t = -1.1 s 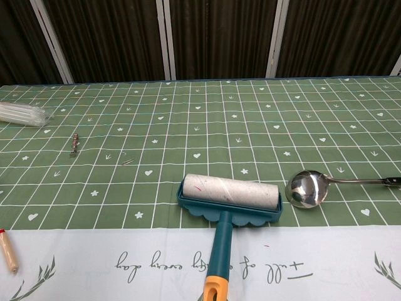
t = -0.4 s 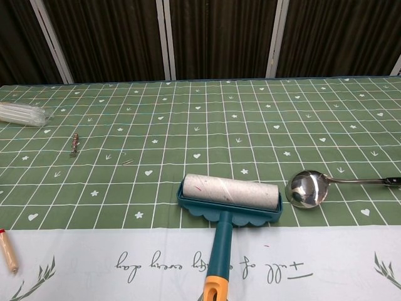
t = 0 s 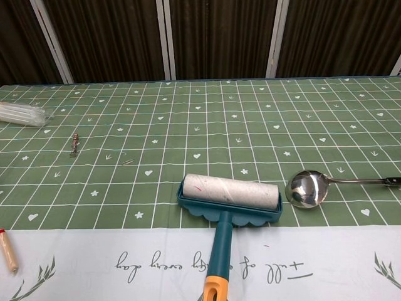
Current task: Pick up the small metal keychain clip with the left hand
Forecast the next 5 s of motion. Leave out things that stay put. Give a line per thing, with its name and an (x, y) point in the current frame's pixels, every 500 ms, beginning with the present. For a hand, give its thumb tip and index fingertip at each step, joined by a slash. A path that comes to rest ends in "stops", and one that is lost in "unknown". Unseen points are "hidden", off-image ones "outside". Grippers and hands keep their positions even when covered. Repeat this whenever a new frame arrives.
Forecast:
small metal keychain clip: (75, 145) (75, 145) (75, 145) (75, 145) (75, 145) (75, 145) (77, 146) (83, 132) (91, 111) (100, 107) (112, 117)
left robot hand: outside (2, 124)/(33, 107) (57, 128)/(70, 118) (66, 132)/(76, 125) (66, 135)/(74, 129) (69, 139)/(76, 132) (71, 141)/(76, 135) (77, 127)/(80, 122) (87, 104)/(91, 99) (99, 93)/(106, 92) (112, 104)/(119, 103)

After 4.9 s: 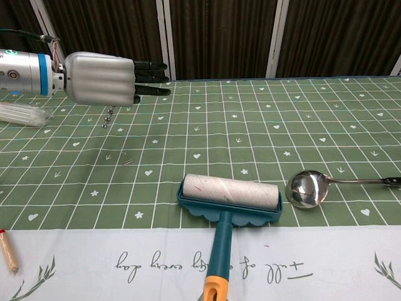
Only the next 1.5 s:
small metal keychain clip: (109, 114) (120, 128) (123, 139) (123, 142)
left robot hand: (110, 101)/(117, 100) (122, 116)/(128, 115) (125, 127)/(131, 126) (125, 130)/(131, 129)

